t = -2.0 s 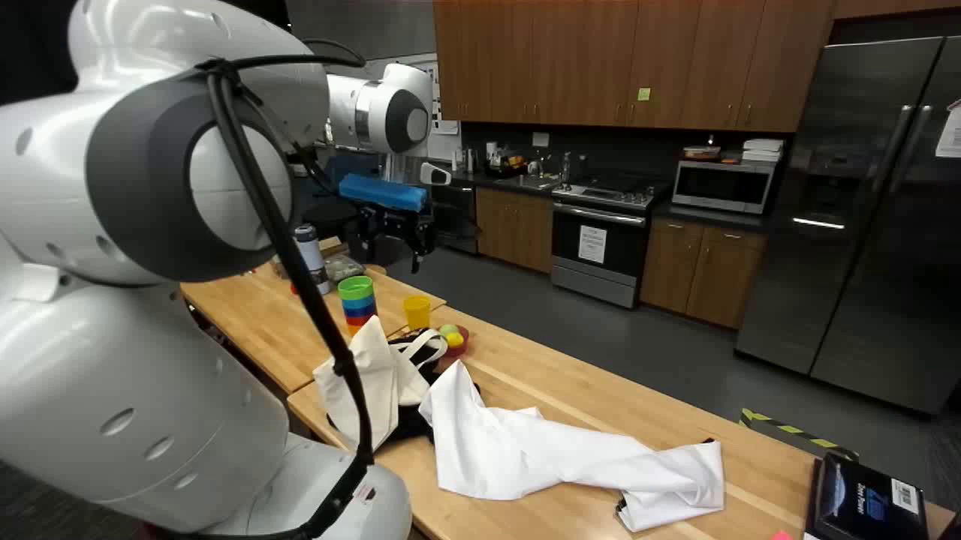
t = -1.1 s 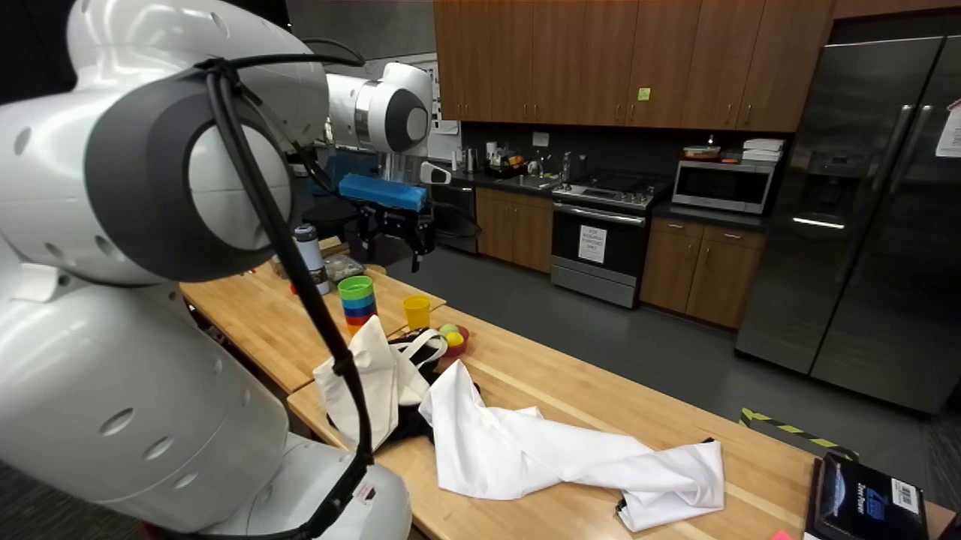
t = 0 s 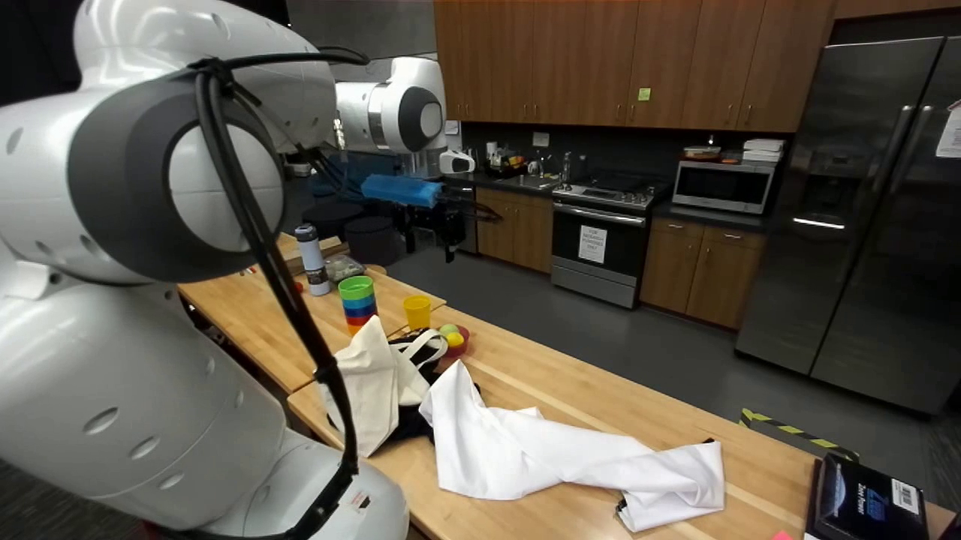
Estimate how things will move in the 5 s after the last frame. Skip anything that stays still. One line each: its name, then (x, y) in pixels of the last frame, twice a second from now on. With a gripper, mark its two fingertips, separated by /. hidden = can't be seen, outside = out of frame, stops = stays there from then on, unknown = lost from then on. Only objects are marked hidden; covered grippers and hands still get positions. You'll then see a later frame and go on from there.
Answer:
gripper: (448, 262)/(412, 254) (507, 260)/(474, 250) (526, 266)/(494, 258) (577, 292)/(553, 284) (511, 282)/(493, 279) (503, 268)/(486, 268) (504, 276)/(487, 277) (508, 298)/(490, 299) (538, 329)/(515, 333) (529, 429)/(510, 413) (576, 486)/(560, 447)

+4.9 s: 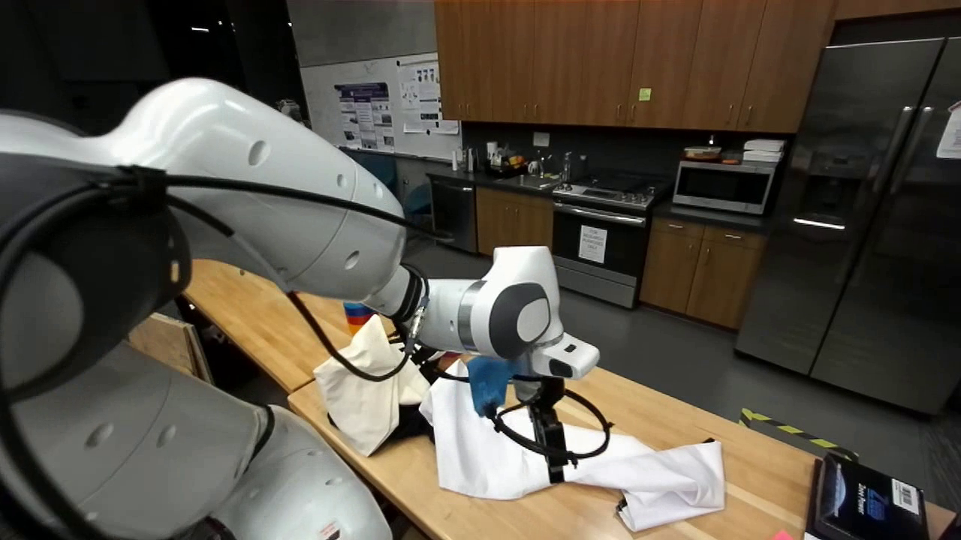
gripper: (555, 480)/(540, 445) (583, 491)/(566, 450) (584, 469)/(558, 432) (584, 471)/(559, 434) (562, 467)/(544, 427) (509, 444)/(504, 410) (553, 428)/(547, 393) (566, 439)/(566, 403) (536, 456)/(530, 424) (548, 450)/(546, 417) (541, 463)/(547, 431)

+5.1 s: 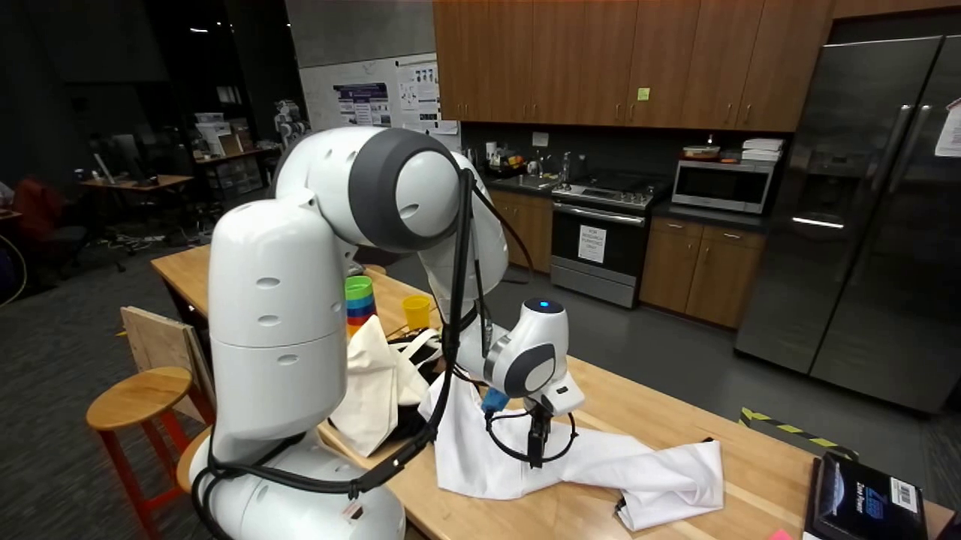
gripper: (538, 464)/(545, 432) (524, 467)/(533, 436) (526, 467)/(527, 450) (534, 460)/(534, 460) (552, 458)/(552, 456) (551, 456)/(547, 437) (524, 458)/(525, 427) (494, 448)/(512, 421) (503, 427)/(527, 399) (496, 462)/(521, 435) (497, 466)/(521, 439)

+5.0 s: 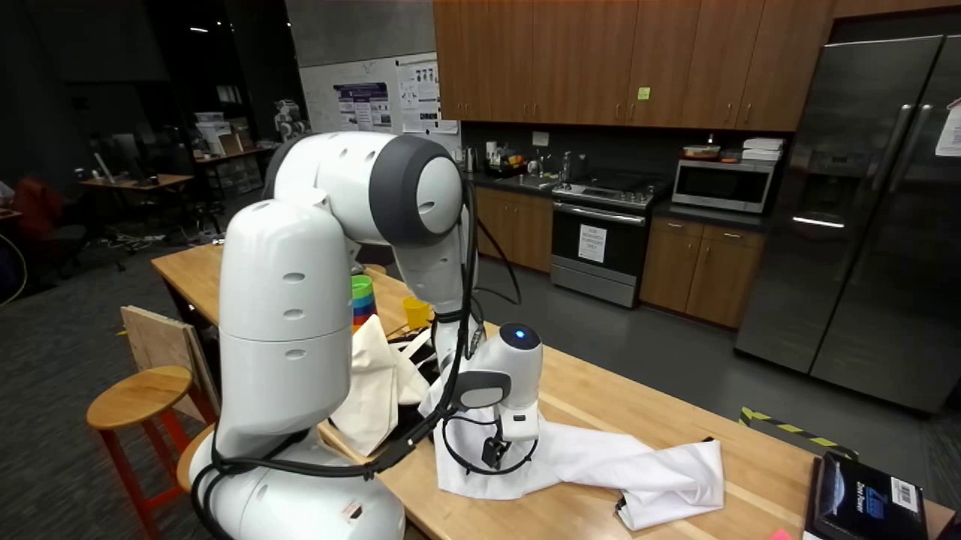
gripper: (497, 466)/(521, 439) (500, 471)/(522, 442) (505, 463)/(523, 435) (504, 442)/(521, 413) (505, 434)/(523, 404) (508, 442)/(526, 413) (516, 450)/(534, 421) (520, 457)/(536, 432) (524, 449)/(532, 436) (528, 443)/(528, 442) (532, 441)/(533, 440)

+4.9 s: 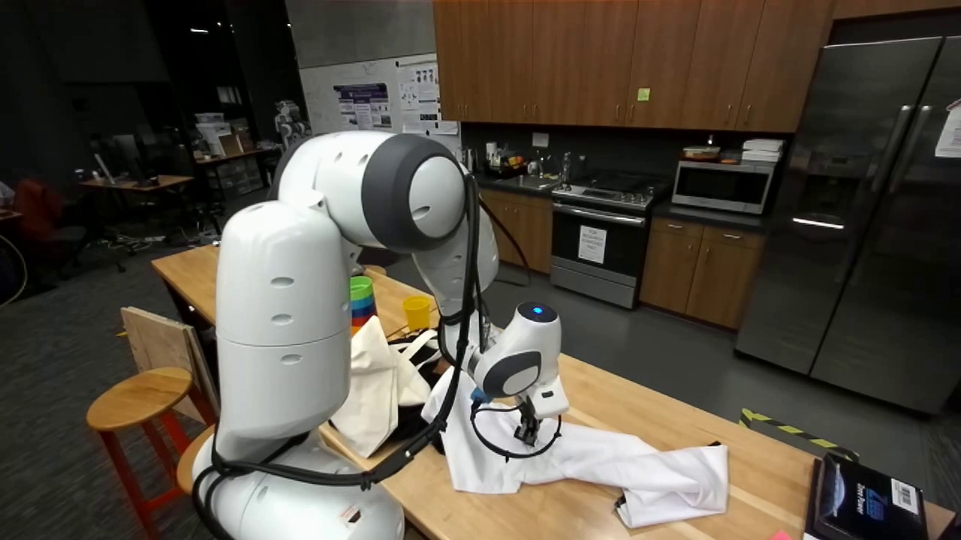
white cloth bag: (571, 456) (592, 467) (616, 471) (634, 468) (630, 433) (606, 394) (574, 377) (541, 360) (555, 418) (576, 489) (580, 499)
gripper: (531, 442)/(531, 441) (562, 438)/(563, 437) (604, 423)/(604, 421) (616, 401)/(616, 400) (614, 353)/(614, 351) (590, 274)/(590, 273) (540, 232)/(540, 231) (521, 244)/(521, 242) (579, 354)/(579, 353) (618, 461)/(619, 459) (618, 468)/(620, 456)

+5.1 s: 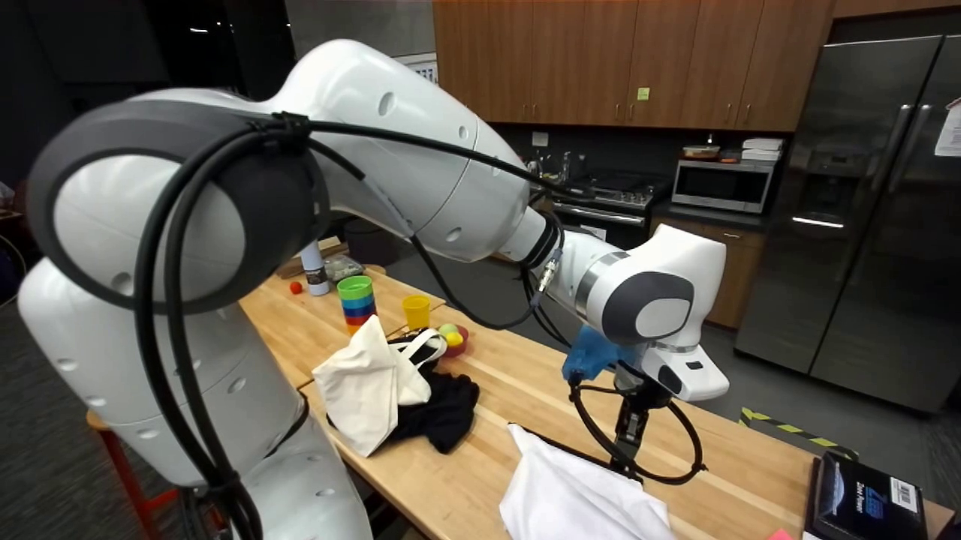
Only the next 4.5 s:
gripper: (617, 469)/(619, 455) (601, 488)/(605, 455) (616, 535)/(622, 491) outside/(628, 518) outside/(623, 531) (620, 538)/(620, 538) outside/(619, 534) outside/(618, 505) (614, 528)/(614, 518) (618, 507)/(618, 507)

